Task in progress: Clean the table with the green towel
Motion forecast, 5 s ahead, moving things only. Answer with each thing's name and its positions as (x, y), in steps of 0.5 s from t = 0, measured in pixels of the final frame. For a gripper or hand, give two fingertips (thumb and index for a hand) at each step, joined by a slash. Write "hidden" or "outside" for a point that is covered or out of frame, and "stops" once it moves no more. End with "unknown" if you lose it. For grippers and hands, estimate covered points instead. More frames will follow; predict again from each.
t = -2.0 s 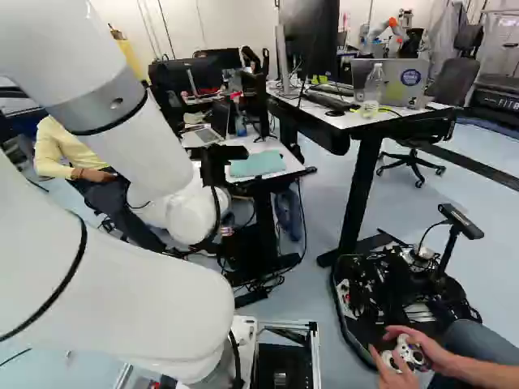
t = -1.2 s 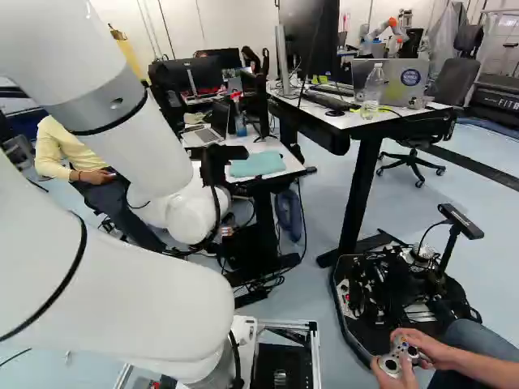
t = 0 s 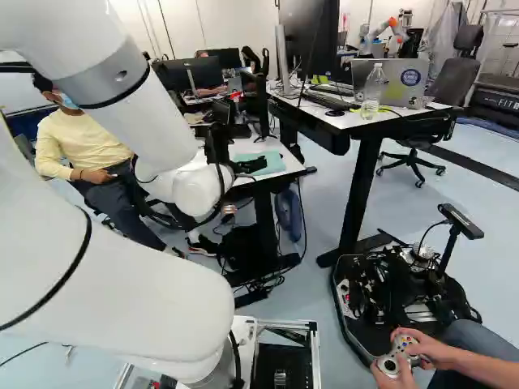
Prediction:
hand on the left: (399, 354)/(374, 361) (399, 355)/(375, 361) (399, 355)/(374, 363) (398, 356)/(374, 362) (397, 357)/(374, 363) (398, 358)/(374, 363) (398, 359)/(373, 364) (398, 360)/(373, 365) (397, 360)/(373, 364) (395, 358)/(374, 362) (393, 365)/(374, 361)
robot's right gripper: (228, 160)/(263, 160) (234, 156)/(268, 156) (240, 151)/(273, 152) (245, 152)/(277, 153) (249, 156)/(279, 156) (251, 152)/(280, 153) (250, 151)/(278, 151) (247, 151)/(274, 151) (246, 152)/(273, 151) (246, 156)/(273, 156) (246, 160)/(272, 159)

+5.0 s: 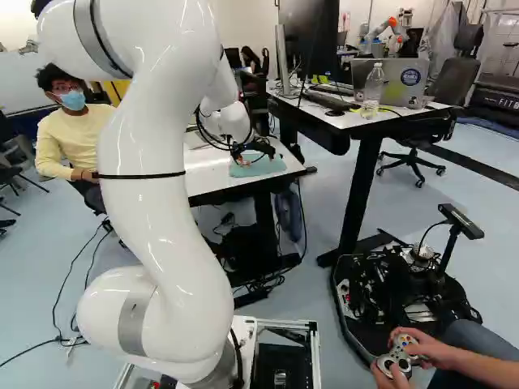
green towel: (257, 165) (257, 165) (257, 165) (257, 164) (257, 164) (257, 164) (257, 164) (257, 163) (257, 163) (256, 160) (253, 155)
hand on the left: (393, 365)/(374, 361) (393, 365)/(374, 361) (393, 365)/(374, 360) (393, 365)/(374, 360) (393, 365)/(374, 360) (392, 365)/(374, 360) (392, 364)/(374, 359) (395, 361)/(374, 359) (403, 354)/(374, 359) stops
robot's right gripper: (246, 160)/(272, 159) (245, 161)/(272, 161) (247, 161)/(271, 161) (250, 162)/(269, 162) (253, 162)/(266, 162) (257, 161)/(263, 161) (257, 161)/(262, 161) (258, 161)/(262, 161) (257, 158)/(262, 158) (256, 151)/(261, 151) (253, 144)/(257, 144)

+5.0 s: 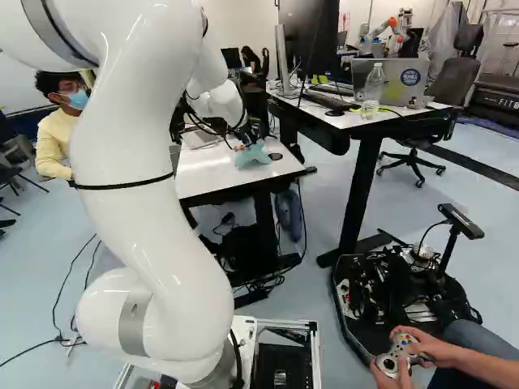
green towel: (253, 155) (247, 148) (242, 143) (236, 140) (227, 137) (222, 142) (219, 149) (214, 153) (210, 157) (208, 155) (207, 150)
robot's right gripper: (253, 144)/(257, 144) (247, 139)/(252, 139) (243, 134)/(247, 134) (236, 130)/(241, 130) (227, 127)/(232, 126) (221, 131)/(226, 131) (220, 138)/(225, 137) (215, 143)/(220, 142) (210, 147)/(216, 146) (209, 145)/(214, 144) (208, 141)/(213, 140)

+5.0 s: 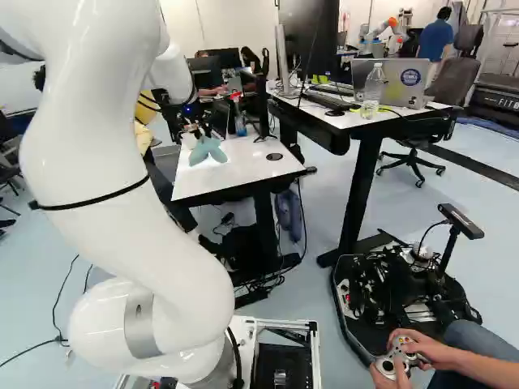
green towel: (207, 150) (204, 146) (205, 151) (206, 156) (208, 160) (208, 163) (208, 165) stops
robot's right gripper: (208, 141)/(213, 140) (204, 137)/(209, 136) (205, 141)/(210, 141) (206, 146)/(211, 146) (207, 150)/(212, 150) (208, 153)/(212, 153) (207, 158)/(212, 157) (207, 158)/(212, 157) (207, 160)/(212, 159) (208, 163)/(212, 163) (208, 167)/(213, 166)

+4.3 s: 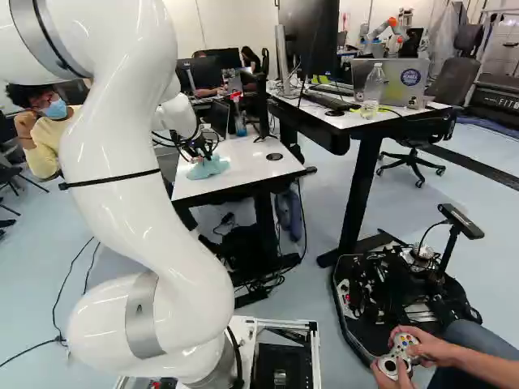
hand on the right: (408, 350)/(390, 340) (407, 347)/(390, 340) (406, 344)/(389, 340) (405, 340)/(389, 340) stops
robot's right gripper: (208, 162)/(212, 161) (208, 165)/(213, 165) (208, 167)/(213, 166) (203, 165)/(208, 165) (203, 160)/(207, 160) (211, 158)/(215, 157) (218, 161)/(222, 160) (213, 165)/(218, 165) (206, 165)/(210, 164) (206, 160)/(211, 159) (215, 158)/(219, 158)

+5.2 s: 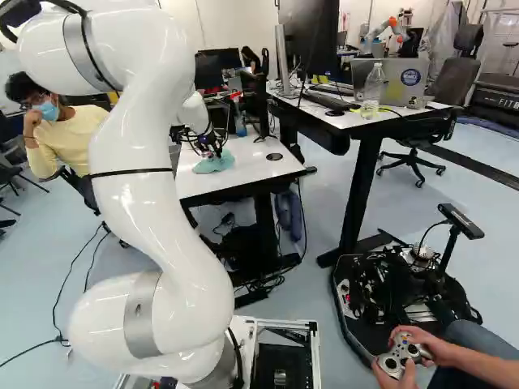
green towel: (214, 162) (210, 166) (206, 170) (205, 170) (204, 169) (197, 171) (193, 174) (194, 177) (196, 174) (201, 167) (205, 160)
hand on the left: (410, 360)/(375, 359) (406, 358)/(375, 358) (402, 357)/(375, 357) (407, 358)/(376, 358) (411, 360)/(376, 359) (411, 361)/(375, 363) (410, 362)/(374, 366) (403, 360)/(374, 365) (397, 358)/(374, 365) stops
robot's right gripper: (218, 159)/(222, 159) (216, 164)/(221, 163) (208, 168)/(213, 167) (207, 166)/(212, 165) (203, 161)/(208, 161) (197, 160)/(202, 159) (192, 164)/(198, 163) (195, 166)/(201, 166) (195, 166)/(201, 165) (201, 156)/(206, 156) (207, 150)/(212, 150)

